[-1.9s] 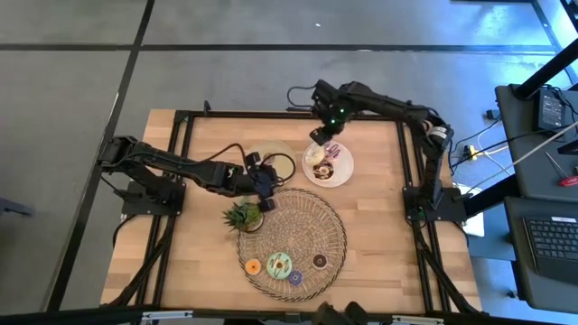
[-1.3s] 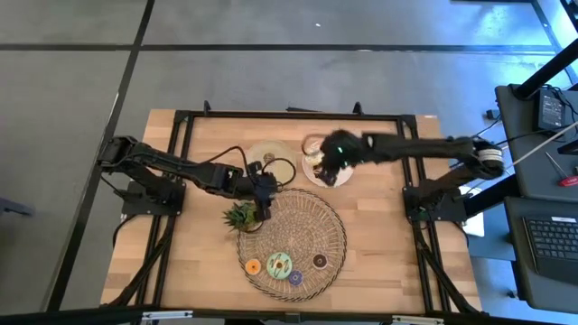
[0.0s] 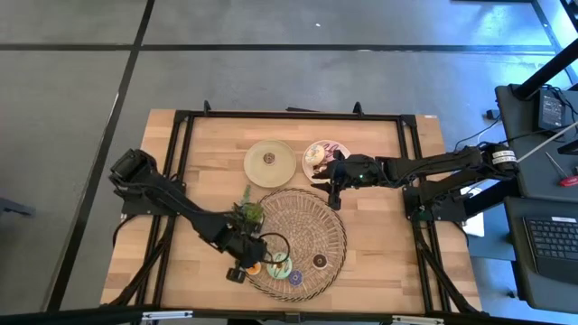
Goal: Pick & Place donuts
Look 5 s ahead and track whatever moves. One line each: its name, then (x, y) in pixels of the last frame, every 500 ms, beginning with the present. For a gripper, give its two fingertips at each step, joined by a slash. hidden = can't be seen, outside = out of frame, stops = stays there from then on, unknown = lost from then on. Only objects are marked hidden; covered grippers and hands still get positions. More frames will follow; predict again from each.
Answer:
small orange donut: (253, 266) (253, 267) (253, 268) (252, 271) (250, 274) (250, 274) (250, 274) (250, 274) (254, 268) (261, 258) (275, 228)
robot's left gripper: (259, 256)/(257, 262) (257, 259)/(255, 264) (258, 258)/(255, 263) (258, 257)/(253, 267) (259, 256)/(253, 267) (259, 261)/(254, 273) (259, 262)/(253, 273) (257, 263)/(252, 272) (255, 266)/(253, 271) (254, 268)/(254, 268) (277, 225)/(277, 225)

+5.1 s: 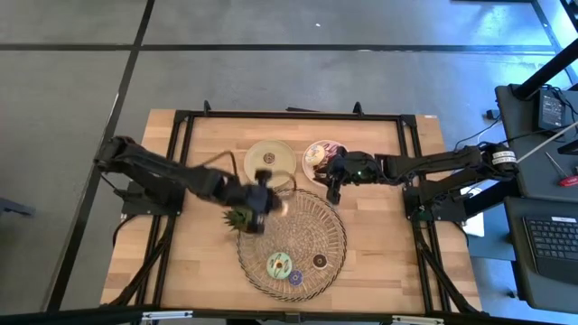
small orange donut: (283, 208) (276, 171) (274, 168) stops
large mint green donut: (279, 265) (279, 265) (279, 265) (279, 265) (279, 265) (279, 265) (279, 265) (279, 265) (279, 265) (278, 266) (290, 223)
robot's left gripper: (280, 204)/(280, 204) (274, 165)/(274, 165) (273, 164)/(273, 164) (273, 165)/(274, 166) (271, 161)/(273, 165) (273, 155)/(276, 163) (289, 216)/(285, 227) (288, 254)/(281, 264) (286, 253)/(281, 263) (284, 255)/(280, 263) (286, 234)/(286, 235)
robot's right gripper: (313, 179)/(315, 172) (316, 169)/(318, 163) (318, 166)/(320, 160) stops

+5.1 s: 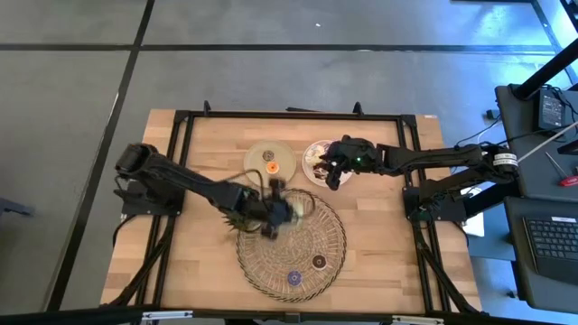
large mint green donut: (293, 212) (290, 153) (295, 139) (297, 138) (297, 137) (298, 138) (299, 139) (299, 140) (307, 142) (320, 146) (338, 162)
robot's left gripper: (290, 208)/(290, 209) (282, 139)/(282, 140) (289, 134)/(290, 135) (289, 134)/(289, 135) (289, 134)/(290, 135) (290, 135)/(290, 136) (291, 137)/(292, 138) (292, 138)/(293, 138) (291, 137)/(295, 143) (280, 142)/(287, 152) (288, 154)/(293, 165)
robot's right gripper: (317, 165)/(320, 159) (308, 150)/(311, 143) (300, 153)/(302, 147) (298, 154)/(301, 147) (298, 153)/(301, 146) (297, 156)/(302, 140) (299, 147)/(305, 135) (300, 145)/(304, 137) (301, 142)/(302, 140) (315, 146)/(316, 145) (343, 167)/(344, 166)

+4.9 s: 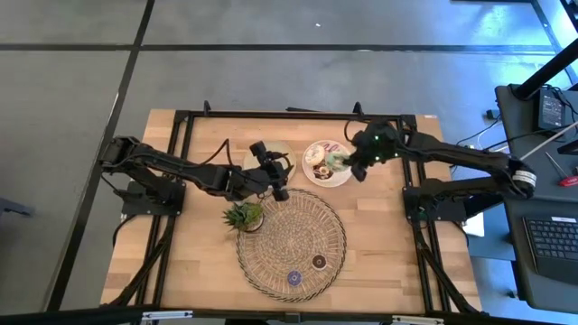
robot's left gripper: (288, 154)/(293, 164) (289, 155)/(293, 166) (289, 155)/(294, 166) (289, 155)/(294, 166) (291, 158)/(295, 169) (291, 159)/(295, 169) (300, 190)/(299, 201) (302, 237)/(298, 247) (303, 262)/(299, 271) (299, 270)/(295, 279) (299, 270)/(295, 278)
robot's right gripper: (343, 162)/(343, 161) (345, 168)/(345, 168) (345, 167)/(345, 166) (345, 163)/(347, 160) (347, 159)/(352, 153) (343, 157)/(348, 151) (329, 184)/(329, 175) (328, 186)/(330, 177) (328, 186)/(330, 177) (331, 183)/(334, 173) (331, 182)/(334, 173)

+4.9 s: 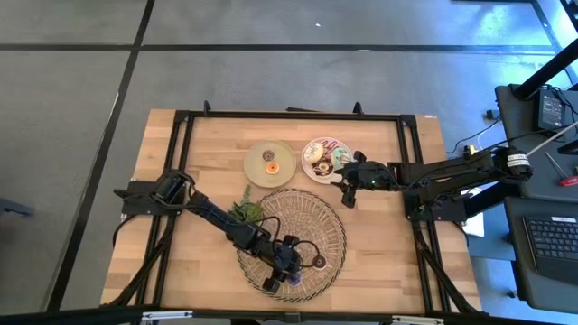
small purple donut: (294, 278) (294, 277) (289, 236) (278, 171) (265, 159) (262, 165) (263, 165) (263, 167) stops
robot's left gripper: (299, 270)/(295, 279) (298, 272)/(296, 276) (299, 251)/(299, 252) (278, 169)/(278, 170) (263, 157)/(263, 157) (264, 161)/(264, 161) (263, 162)/(263, 162) (264, 165)/(264, 165) stops

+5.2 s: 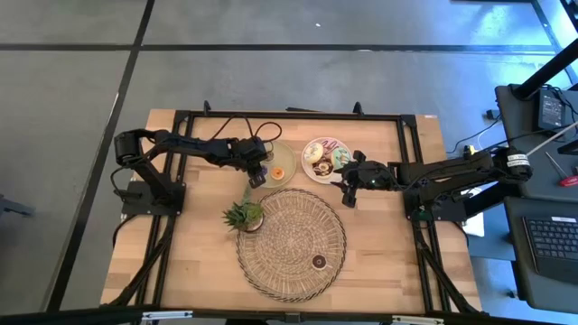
small chocolate donut: (319, 262) (319, 262) (319, 262) (319, 262) (319, 262) (319, 262) (319, 262) (319, 262) (318, 262) (306, 235) (279, 167)
robot's left gripper: (260, 165)/(262, 169) (259, 162)/(263, 170) (260, 159)/(264, 167) (286, 182)/(286, 191) (309, 221)/(307, 231) (324, 252)/(321, 262) (323, 249)/(321, 259) (322, 251)/(320, 261) (321, 255)/(320, 260) (310, 231)/(310, 231) (279, 164)/(279, 164)

